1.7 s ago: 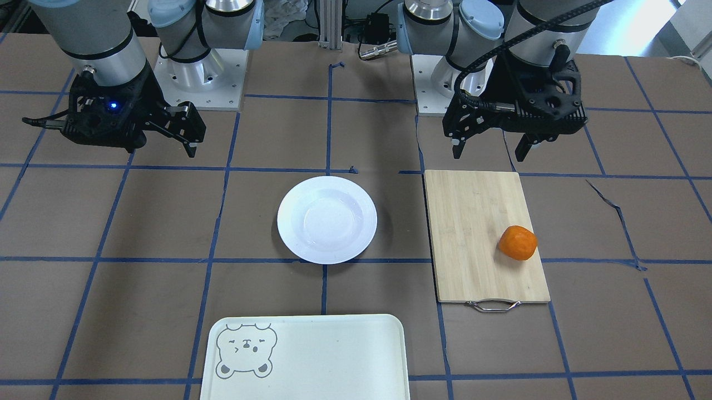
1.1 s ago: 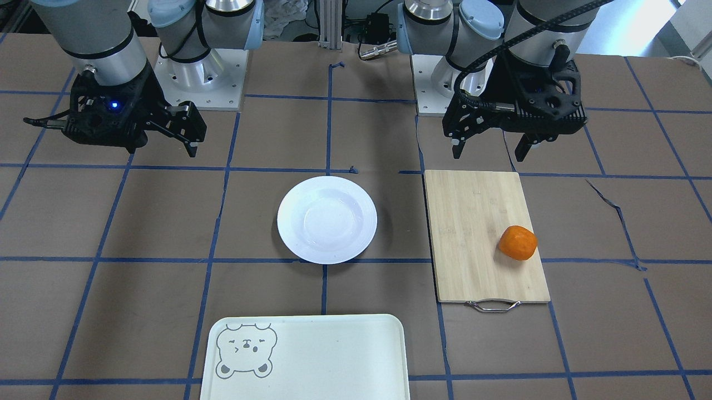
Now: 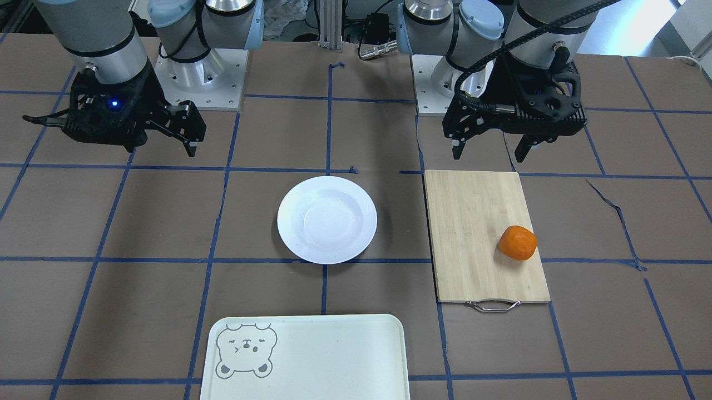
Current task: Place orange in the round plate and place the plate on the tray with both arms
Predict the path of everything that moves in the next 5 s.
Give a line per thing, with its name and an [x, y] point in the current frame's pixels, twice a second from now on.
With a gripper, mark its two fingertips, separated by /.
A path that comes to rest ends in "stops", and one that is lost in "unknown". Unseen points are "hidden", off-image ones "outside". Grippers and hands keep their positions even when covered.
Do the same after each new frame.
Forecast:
orange: [517, 242] [517, 242] [517, 242] [517, 242] [517, 242] [516, 242] [504, 239] [448, 226] [391, 213] [356, 206] [349, 208]
robot's left gripper: [517, 156]/[459, 154] [517, 156]/[460, 154] [526, 157]/[469, 153] [530, 184]/[481, 172] [540, 239]/[498, 220] [544, 248]/[505, 231] [532, 247]/[503, 235] [500, 238]/[471, 227] [421, 212]/[391, 205] [357, 201]/[328, 198] [361, 207]/[321, 205]

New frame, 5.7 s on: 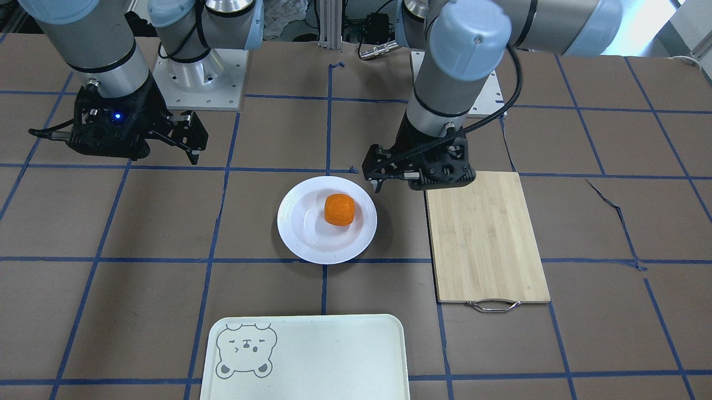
orange: [339, 210] [339, 210] [339, 210] [339, 210] [339, 210] [339, 210] [339, 210] [340, 210] [342, 209] [343, 218] [340, 238]
robot's left gripper: [424, 182]/[377, 186] [460, 153]/[407, 159] [491, 151]/[436, 158] [500, 150]/[445, 157] stops
robot's right gripper: [195, 161]/[140, 158] [198, 181]/[145, 178] [205, 203]/[154, 200] [231, 197]/[188, 196] [265, 202]/[228, 204] [286, 222]/[251, 228] [297, 228]/[269, 234] [309, 225]/[282, 231] [310, 225]/[284, 230] [305, 227]/[297, 228] [302, 230]/[299, 230]

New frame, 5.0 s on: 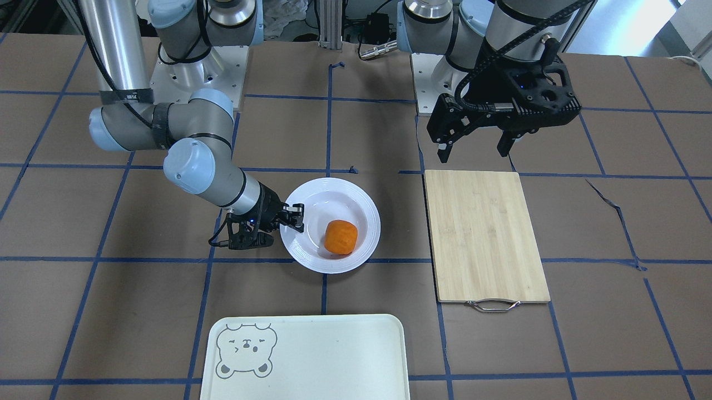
orange: [340, 237] [347, 245] [349, 282] [351, 324] [347, 354] [339, 363] stops
white round plate: [329, 226] [329, 248] [329, 287] [328, 326] [323, 354] [315, 363] stops
robot's left gripper: [499, 150]/[444, 157] [499, 150]/[445, 157] [500, 150]/[445, 157] [501, 151]/[446, 158] [501, 151]/[446, 157] [502, 151]/[448, 158] [501, 152]/[447, 158] [500, 152]/[446, 158] [501, 150]/[446, 155] [504, 140]/[448, 143] [504, 139]/[449, 143]
robot's right gripper: [302, 229]/[299, 230] [299, 249]/[297, 250] [298, 283]/[295, 283] [293, 338]/[291, 339] [292, 362]/[290, 362] [279, 369]/[277, 369] [282, 368]/[280, 368] [280, 376]/[260, 377] [260, 359]/[219, 358] [219, 264]/[170, 258] [200, 195]/[147, 187]

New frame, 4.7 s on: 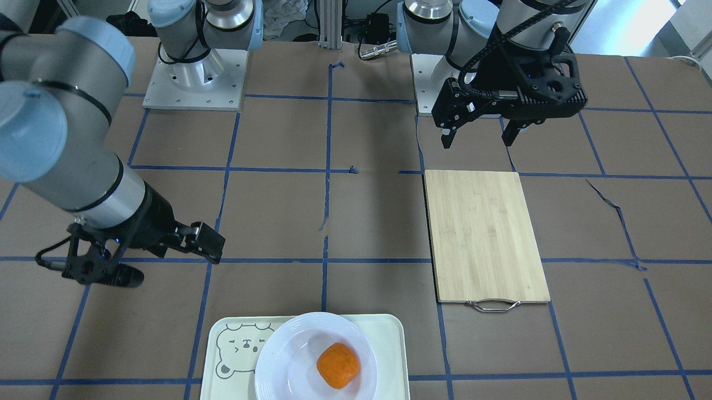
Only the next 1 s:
robot's right gripper: [211, 230]/[160, 223] [194, 179]/[140, 170] [190, 154]/[135, 145]

